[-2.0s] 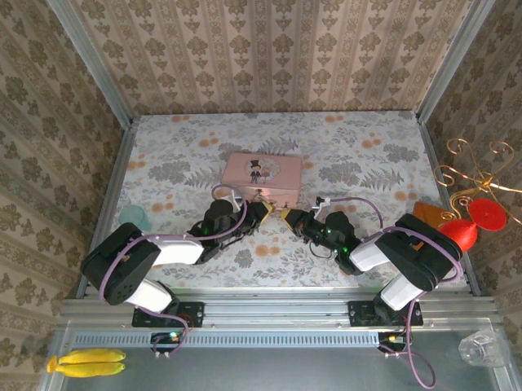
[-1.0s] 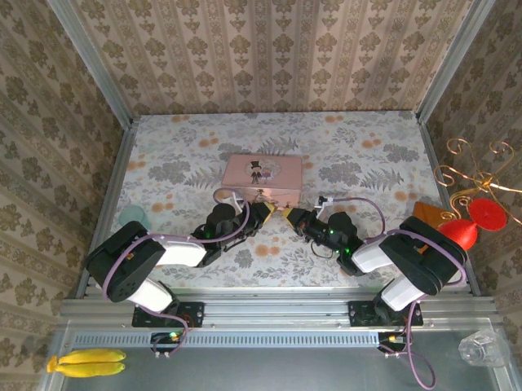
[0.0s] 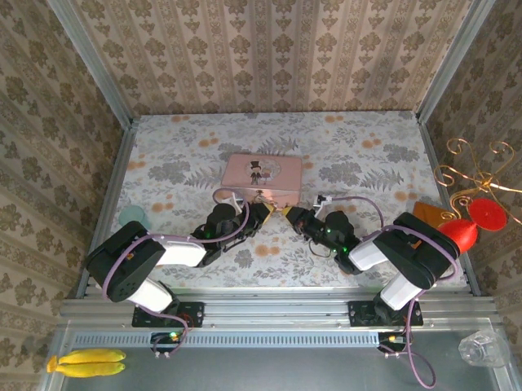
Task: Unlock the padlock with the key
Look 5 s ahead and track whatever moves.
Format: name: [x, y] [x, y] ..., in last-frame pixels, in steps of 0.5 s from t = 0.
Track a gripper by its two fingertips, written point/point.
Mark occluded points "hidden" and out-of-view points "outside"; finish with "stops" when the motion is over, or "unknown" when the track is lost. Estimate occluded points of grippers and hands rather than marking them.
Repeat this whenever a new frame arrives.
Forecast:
pink tin box: [262, 180] [261, 180] [262, 180] [262, 180] [263, 180] [265, 182] [265, 184] [268, 186] [273, 188] [277, 189] [278, 188]
brass padlock: [268, 202] [266, 203] [268, 203] [267, 203] [267, 203] [268, 203] [268, 205] [270, 207] [273, 211] stops
small metal key: [280, 209] [278, 211] [280, 210] [279, 210] [277, 209] [278, 209] [277, 214] [277, 219] [279, 223] stops
robot's left gripper: [272, 209]/[272, 208] [271, 209]/[272, 208] [272, 211]/[272, 209] [272, 210]/[272, 209] [272, 210]/[273, 208] [273, 209]/[274, 208] [271, 212]/[273, 212] [271, 213]/[272, 212] [277, 220]/[278, 219] stops
robot's right gripper: [283, 211]/[284, 211] [280, 216]/[280, 216] [285, 211]/[285, 211] [279, 211]/[280, 211] [279, 210]/[279, 210] [280, 210]/[283, 215] [298, 211]/[306, 212] [290, 238]/[299, 230] [284, 236]/[292, 227] [279, 231]/[286, 224] [279, 227]/[284, 223]

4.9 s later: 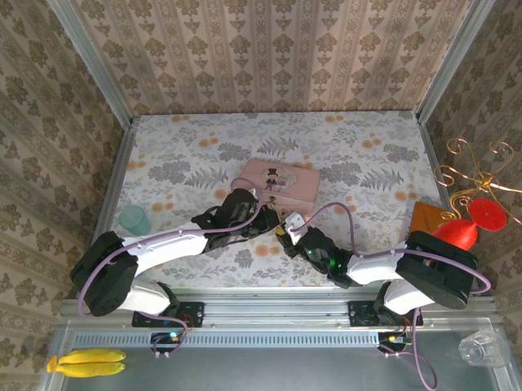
brass padlock: [276, 213] [277, 213] [277, 213] [277, 213] [277, 213] [273, 213] [264, 217] stops
small metal key: [281, 226] [281, 225] [282, 225] [282, 226] [282, 226] [278, 226] [268, 231] stops
robot's left gripper: [278, 220]/[280, 220] [279, 219]/[280, 219] [278, 221]/[279, 221] [278, 222]/[280, 221] [278, 220]/[280, 220] [274, 218]/[276, 218] [263, 224]/[265, 224] [264, 224]/[266, 223] [258, 228]/[267, 228] [251, 220]/[266, 222] [239, 216]/[255, 217]
robot's right gripper: [278, 228]/[283, 224] [280, 226]/[283, 224] [279, 229]/[281, 228] [281, 230]/[282, 229] [282, 229]/[282, 229] [277, 227]/[281, 226] [285, 225]/[295, 224] [296, 220]/[310, 220] [304, 220]/[319, 222] [304, 223]/[318, 229] [304, 222]/[318, 229]

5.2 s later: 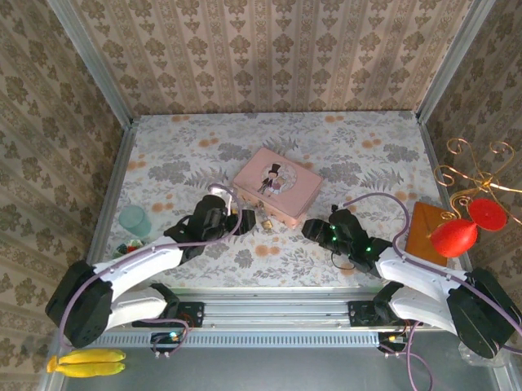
pink tin box: [278, 186] [278, 186] [279, 183] [282, 173] [282, 173] [284, 173] [285, 173] [293, 169] [299, 166] stops
brass padlock: [265, 218] [265, 218] [266, 215] [271, 209] [271, 209] [274, 209] [277, 209] [292, 205] [306, 200] [313, 194] [317, 190]
small metal key: [270, 231] [269, 231] [269, 228] [270, 222] [271, 222] [275, 222] [278, 222] [292, 218] [306, 212] [314, 206] [322, 201]
robot's left gripper: [236, 212]/[253, 214] [223, 205]/[240, 205] [212, 199]/[229, 198] [216, 203]/[232, 201] [223, 187]/[239, 184] [227, 174]/[243, 171] [239, 173]/[254, 171] [251, 177]/[265, 176] [267, 187]/[282, 186] [273, 191]/[288, 191] [269, 213]/[284, 214]
robot's right gripper: [305, 227]/[319, 233] [292, 227]/[304, 232] [269, 222]/[283, 224] [280, 209]/[292, 211] [268, 215]/[278, 216] [267, 215]/[272, 214] [279, 214]/[280, 214] [295, 210]/[295, 210] [310, 204]/[311, 204] [313, 200]/[313, 200] [316, 190]/[316, 190]

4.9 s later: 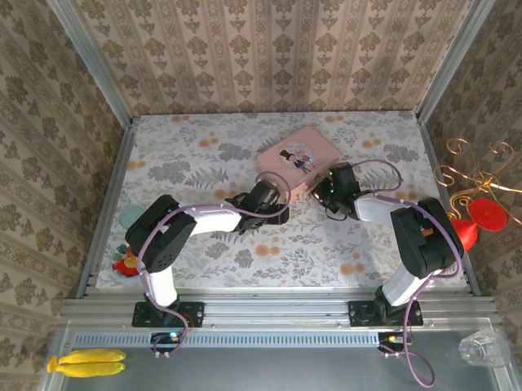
brass padlock: [316, 191] [321, 189] [323, 188] [325, 186] [327, 184] [307, 203] [281, 235] [274, 245] [273, 248] [279, 245] [281, 245]
small metal key: [321, 201] [326, 199] [329, 198] [330, 196] [330, 194] [306, 215] [280, 248] [274, 258] [275, 261] [284, 258] [286, 259]
robot's left gripper: [269, 211]/[284, 212] [264, 211]/[281, 213] [265, 183]/[283, 184] [266, 182]/[285, 183] [258, 187]/[276, 189] [211, 194]/[232, 196] [200, 206]/[221, 209] [201, 209]/[223, 213] [202, 207]/[223, 211] stops
robot's right gripper: [315, 192]/[316, 193] [320, 187]/[320, 187] [322, 185]/[323, 186] [329, 183]/[329, 184] [329, 182]/[329, 182] [308, 205]/[309, 205] [282, 237]/[283, 237] [268, 253]/[269, 253] [273, 251]/[275, 251] [279, 246]/[287, 244] [285, 217]/[298, 213]

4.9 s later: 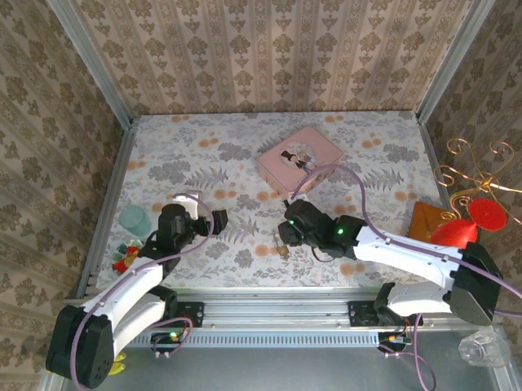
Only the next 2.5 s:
robot's left gripper: [197, 208]/[223, 210] [182, 184]/[211, 183] [173, 182]/[203, 188] [162, 184]/[191, 188] [160, 192]/[188, 194] [151, 185]/[180, 183]
robot's right gripper: [284, 228]/[295, 225] [304, 201]/[327, 190] [343, 200]/[368, 194] [341, 198]/[370, 192] [339, 189]/[368, 183] [348, 183]/[376, 182]

